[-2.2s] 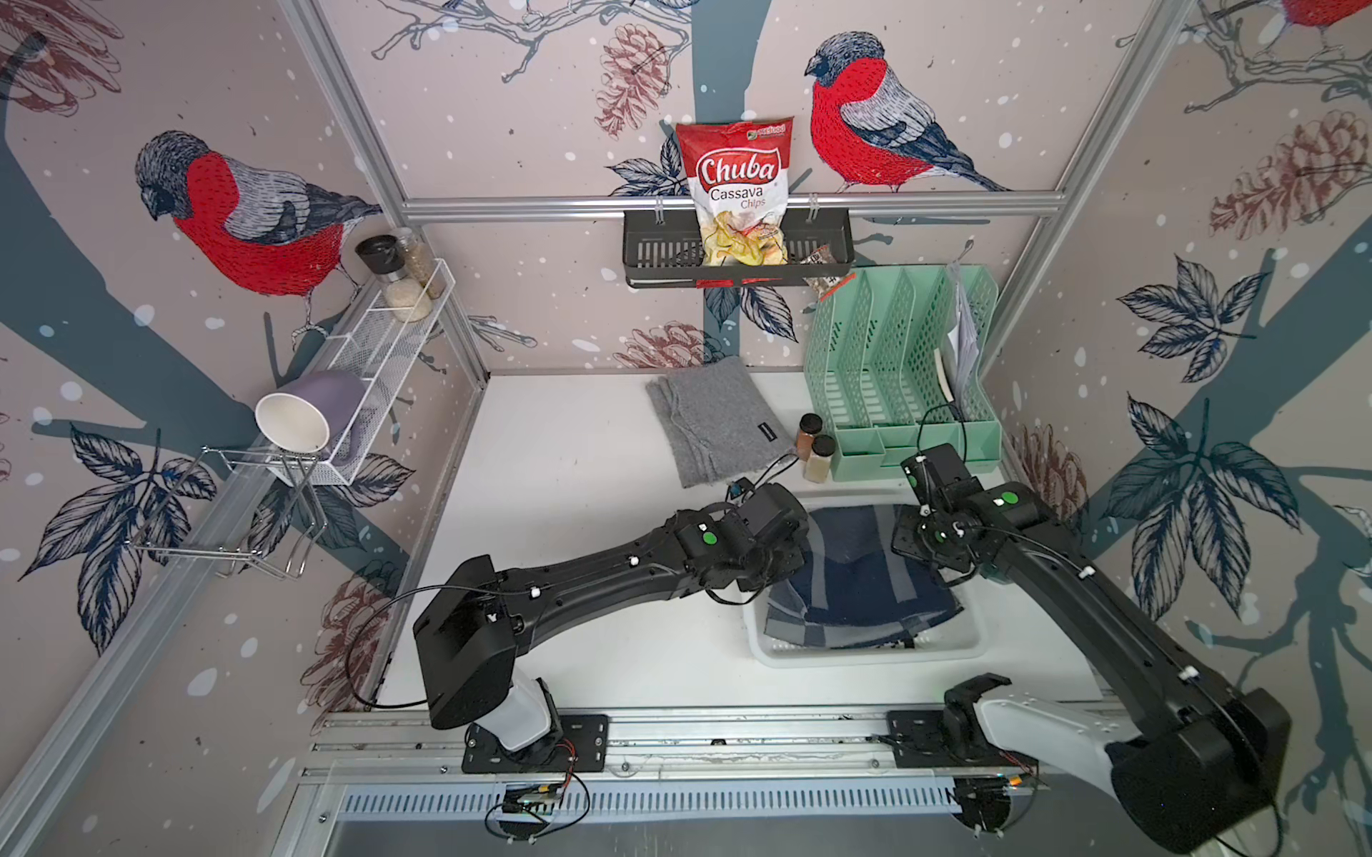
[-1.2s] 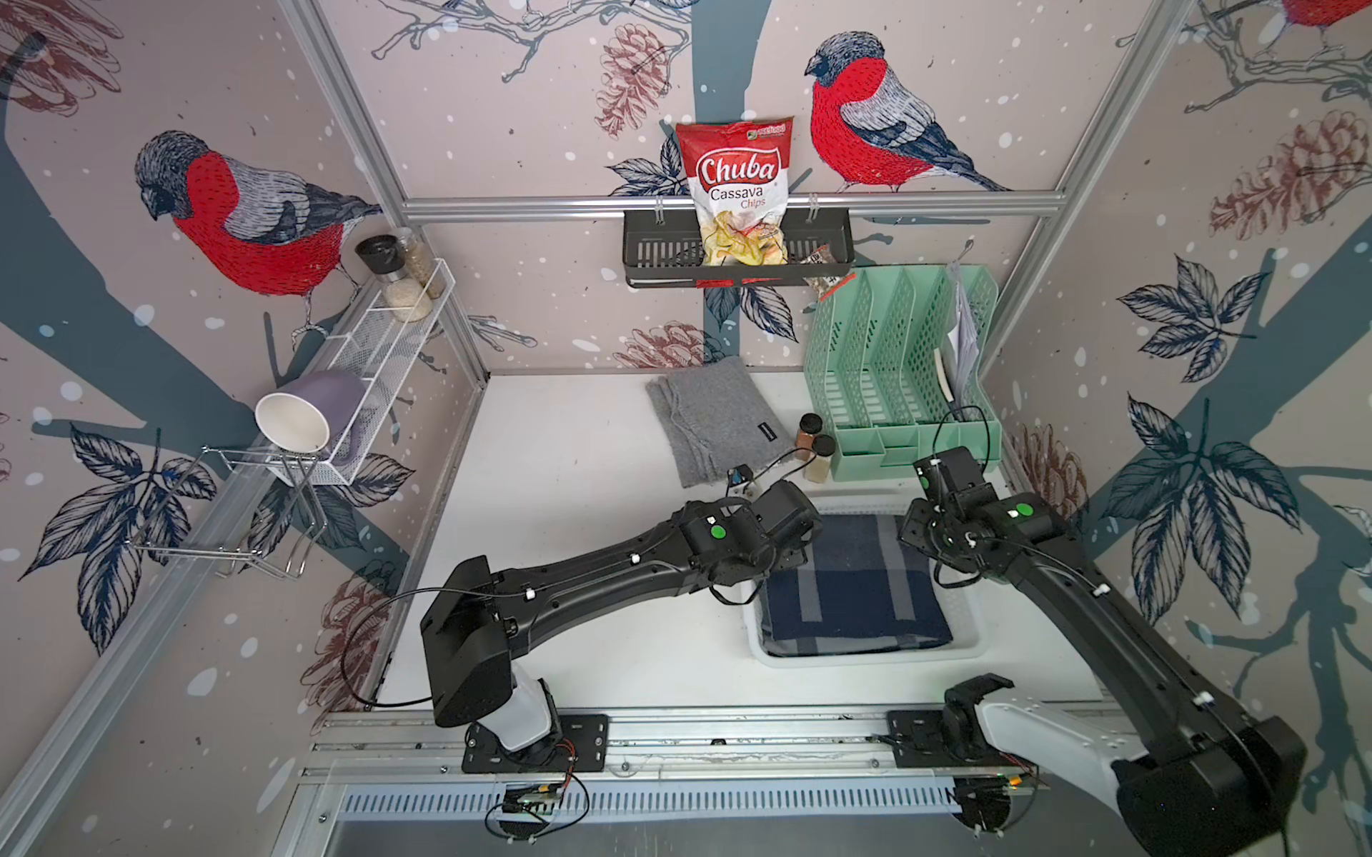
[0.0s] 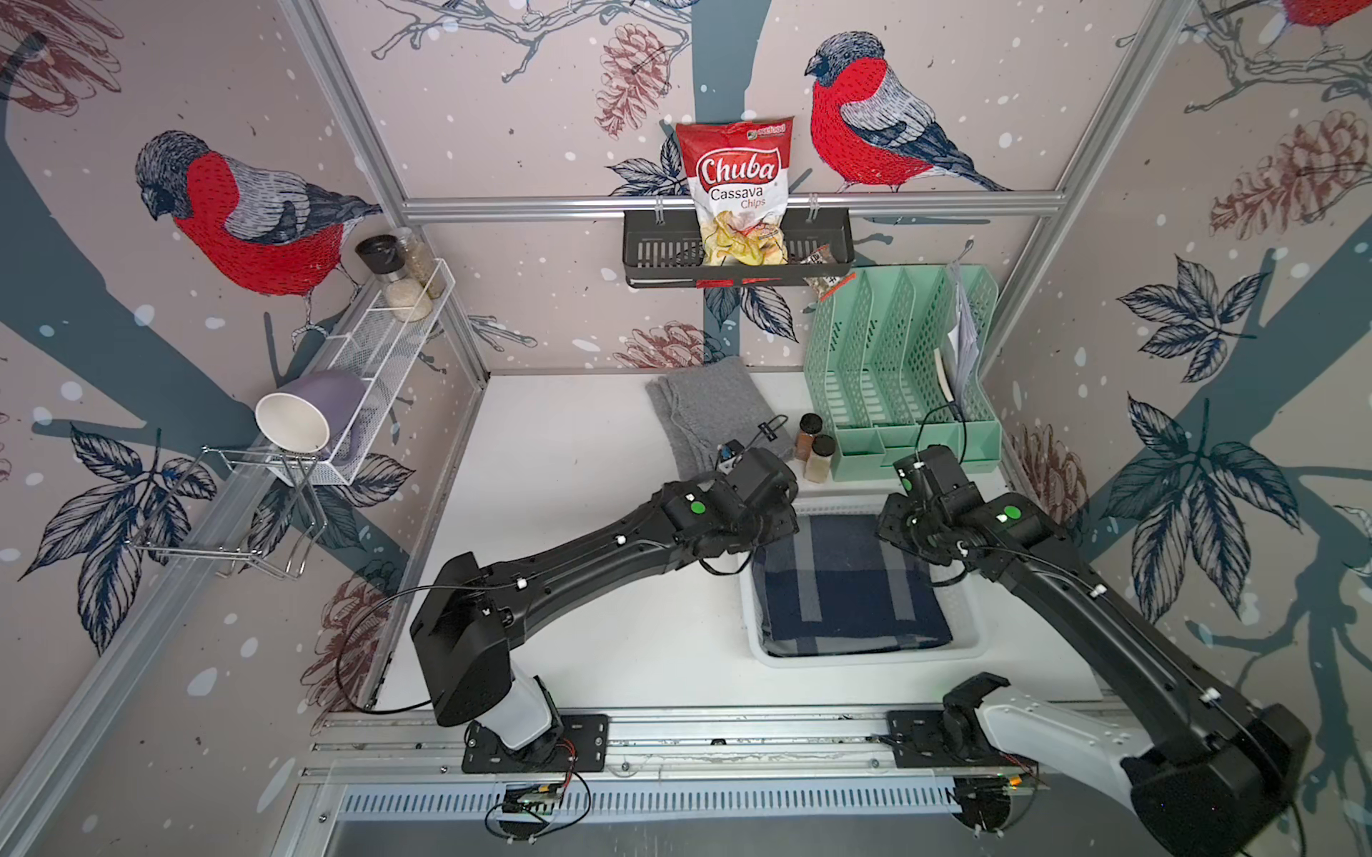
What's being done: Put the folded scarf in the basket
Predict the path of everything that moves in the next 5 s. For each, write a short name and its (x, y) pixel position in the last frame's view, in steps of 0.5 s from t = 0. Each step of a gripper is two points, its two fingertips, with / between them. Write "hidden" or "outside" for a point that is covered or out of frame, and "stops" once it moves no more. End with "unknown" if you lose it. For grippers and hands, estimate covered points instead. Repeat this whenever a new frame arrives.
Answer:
grey folded scarf: (718, 420) (718, 420) (718, 420) (718, 420) (714, 421) (693, 426) (656, 441) (622, 463) (602, 492) (591, 510) (587, 516)
robot's left gripper: (766, 522)/(793, 511) (653, 450)/(667, 438) (641, 406)/(653, 394) (648, 393)/(658, 384) (650, 394)/(651, 393) (617, 415)/(618, 414) (570, 467)/(571, 466) (550, 505)/(551, 504) (535, 556)/(536, 554) (526, 583)/(527, 581) (511, 577)/(527, 541)
robot's right gripper: (877, 520)/(907, 534) (863, 505)/(892, 519) (838, 475)/(865, 488) (821, 459)/(847, 471) (815, 463)/(841, 475) (808, 468)/(834, 479) (780, 482)/(808, 492) (757, 494)/(786, 502) (718, 510)/(751, 513) (692, 521)/(726, 522) (669, 503)/(706, 506)

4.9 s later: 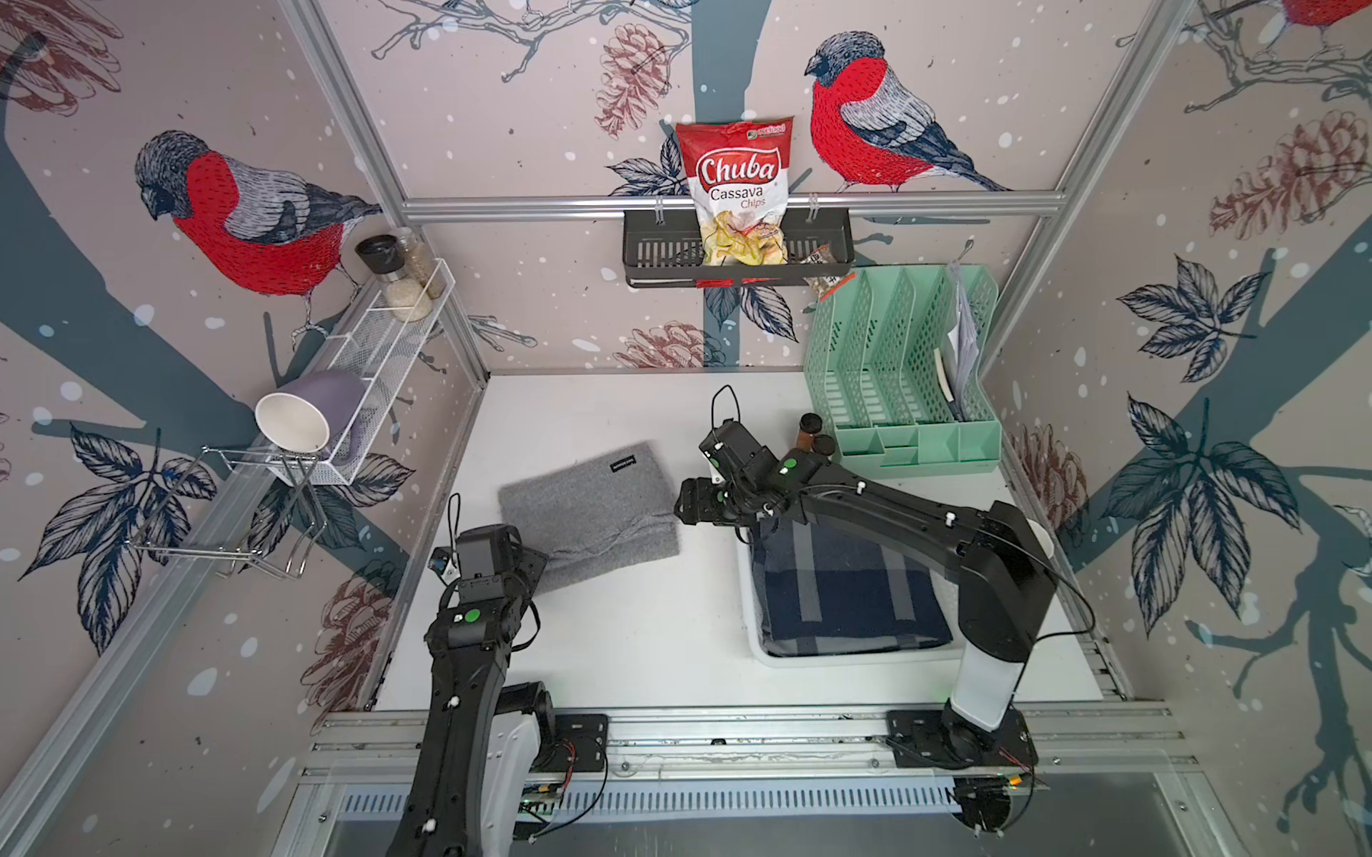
grey folded scarf: (587, 516) (587, 516) (587, 516) (588, 517) (589, 519) (591, 519) (594, 514) (612, 508) (662, 518) (738, 533) (828, 555)
robot's left gripper: (516, 585)/(531, 551) (486, 545)/(511, 510) (498, 549)/(520, 518) (514, 546)/(531, 520) (532, 538)/(536, 531) (536, 526)/(538, 524) (537, 514)/(538, 512) (555, 504)/(557, 501) (604, 502)/(606, 499) (680, 515)/(682, 513) (760, 542)/(763, 540)
robot's right gripper: (675, 510)/(712, 512) (652, 486)/(691, 492) (637, 484)/(673, 492) (619, 499)/(652, 506) (627, 504)/(644, 508) (634, 500)/(638, 501) (634, 487)/(639, 488) (653, 477)/(658, 479) (701, 486)/(707, 487) (776, 507)/(781, 509) (867, 527)/(873, 529)

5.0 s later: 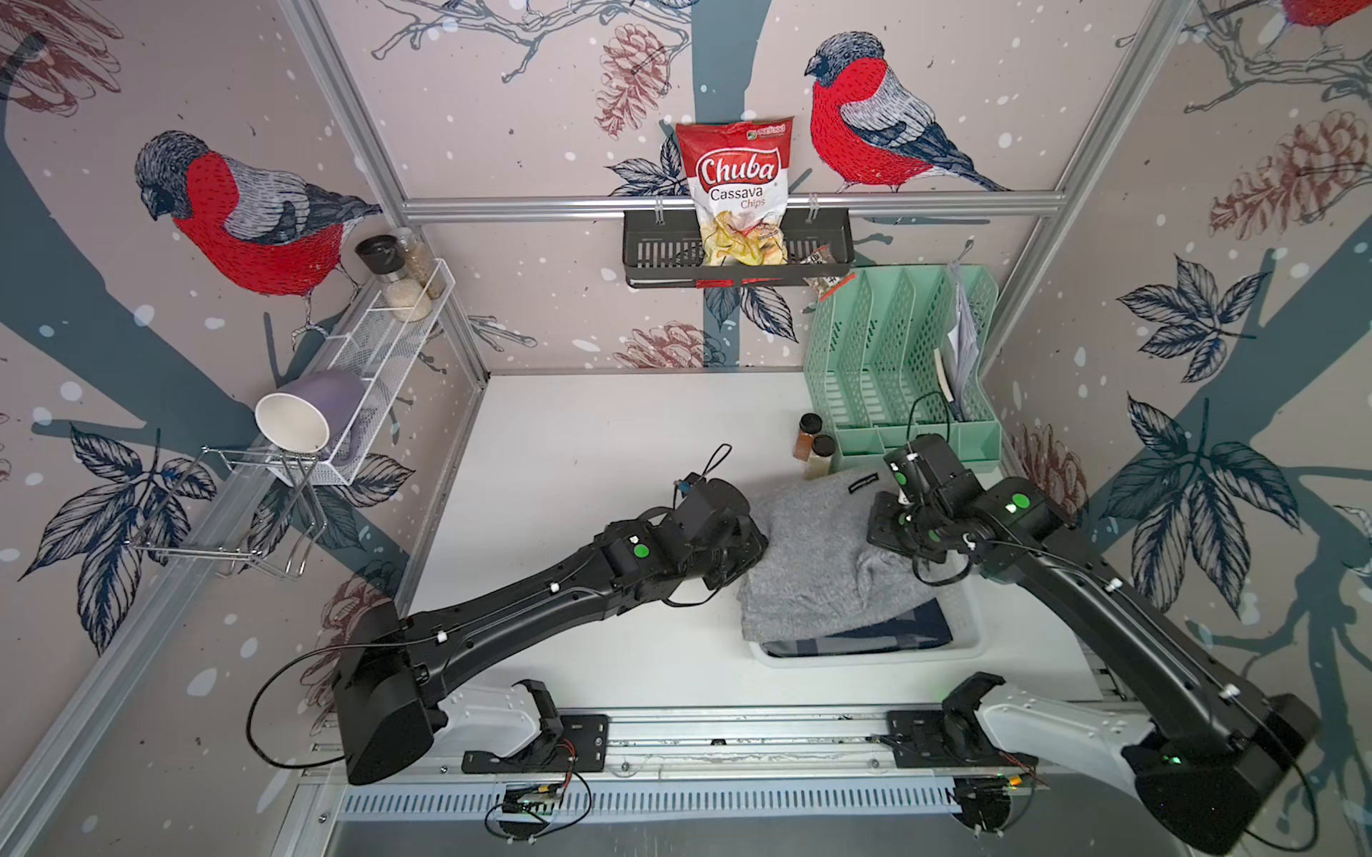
grey folded scarf: (834, 557) (860, 572) (861, 577) (860, 578) (862, 578) (862, 578) (862, 578) (862, 578) (858, 578) (844, 578) (828, 577)
white plastic basket: (857, 576) (860, 576) (860, 576) (862, 576) (862, 576) (862, 576) (862, 576) (862, 576) (858, 576) (844, 576) (828, 575)
robot's left gripper: (764, 544)/(767, 541) (788, 556)/(791, 554) (789, 554)/(792, 553) (782, 561)/(786, 560) (771, 563)/(787, 555) (761, 569)/(774, 563) (763, 568)/(769, 565) (764, 566)/(767, 565) (734, 551)/(784, 530) (664, 515)/(710, 488) (667, 541)/(711, 516)
robot's right gripper: (871, 528)/(877, 531) (907, 545)/(913, 547) (904, 557)/(910, 560) (906, 563)/(912, 566) (907, 557)/(938, 575) (921, 554)/(957, 577) (913, 533)/(970, 571) (927, 543)/(969, 571) (912, 499)/(964, 535) (953, 494)/(1001, 533) (917, 531)/(955, 566)

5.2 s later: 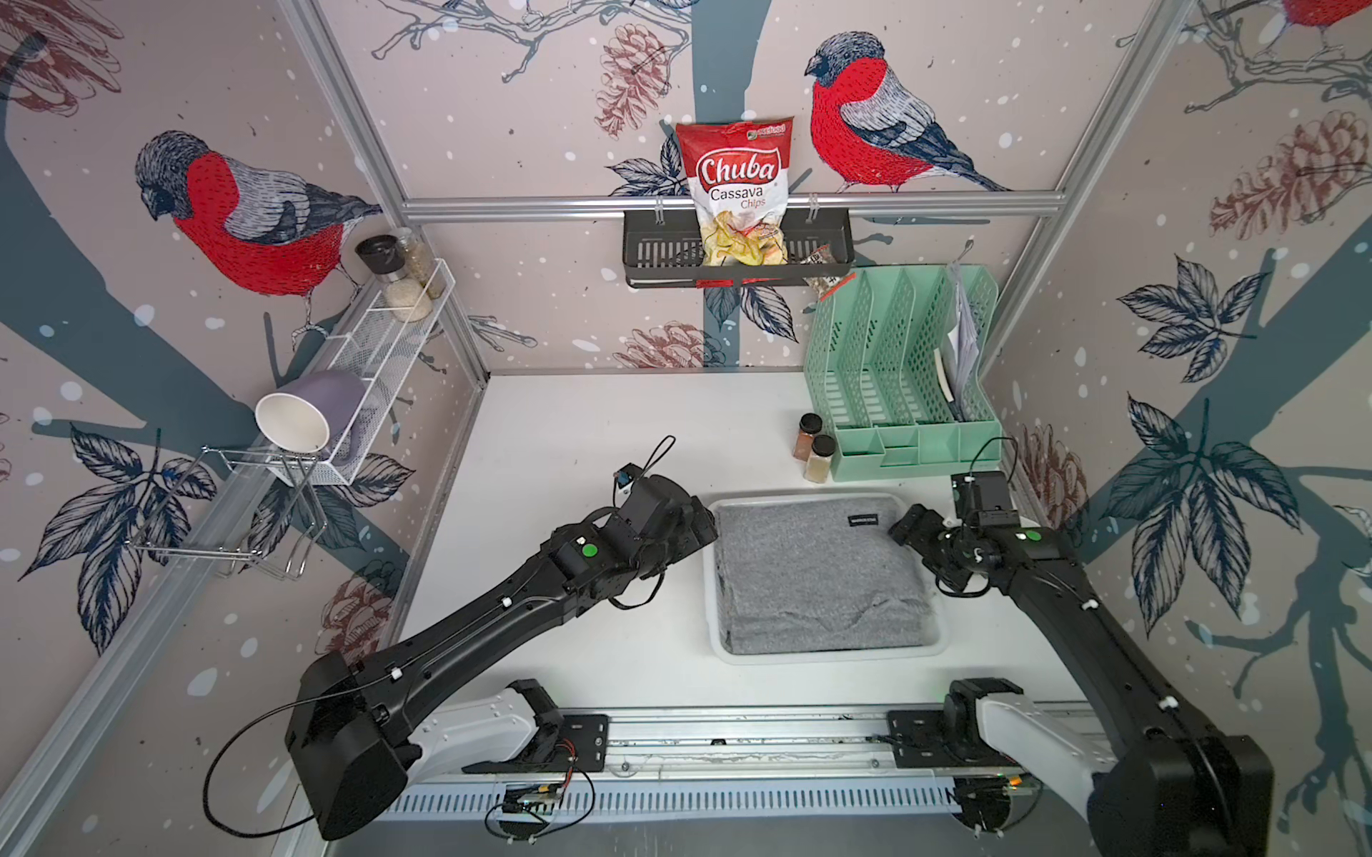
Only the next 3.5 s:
grey folded scarf: (821, 576) (773, 576) (759, 576) stops
white plastic basket: (821, 574) (773, 574) (759, 574) stops
robot's left gripper: (667, 541)/(711, 516) (634, 533)/(678, 501) (562, 500)/(612, 467) (489, 522)/(543, 498) (510, 497)/(561, 481) stops
robot's right gripper: (890, 530)/(927, 562) (832, 531)/(870, 564) (916, 441)/(966, 477) (932, 467)/(986, 495) (919, 484)/(975, 502) (929, 476)/(985, 497) stops

